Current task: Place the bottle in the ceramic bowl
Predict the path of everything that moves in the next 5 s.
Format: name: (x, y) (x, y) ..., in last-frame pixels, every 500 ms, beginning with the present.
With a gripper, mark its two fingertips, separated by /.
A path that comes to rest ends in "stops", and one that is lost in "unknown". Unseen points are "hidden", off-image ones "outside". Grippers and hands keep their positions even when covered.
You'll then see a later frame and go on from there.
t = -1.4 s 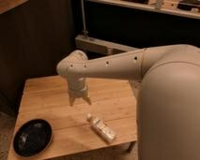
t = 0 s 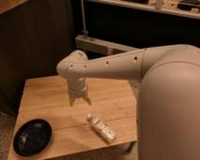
clear plastic bottle with white cap: (102, 129) (102, 129) (102, 129) (102, 129) (102, 129) (102, 129) (102, 129) (102, 129) (101, 129) (92, 122) (73, 112)
robot's right gripper: (70, 104)/(90, 102) (70, 104)/(90, 102) (77, 110)/(94, 102) (85, 113)/(101, 105) (84, 120)/(99, 112) (87, 127)/(103, 119) (92, 129)/(108, 120) (94, 131)/(109, 122) (93, 130)/(105, 124) (89, 120)/(91, 119) (72, 110)/(73, 109)

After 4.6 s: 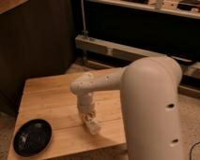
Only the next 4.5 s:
clear plastic bottle with white cap: (90, 121) (68, 110) (46, 108) (30, 110) (29, 110) (26, 114) (26, 120) (27, 124) (26, 127) (29, 137)
robot's right gripper: (87, 119)/(88, 118) (68, 108)/(69, 107) (43, 106)/(45, 106) (26, 108)/(27, 108) (25, 108)/(27, 108) (22, 111)/(24, 111) (20, 118)/(27, 114) (11, 128)/(29, 117) (12, 131)/(29, 118) (12, 131)/(29, 118)

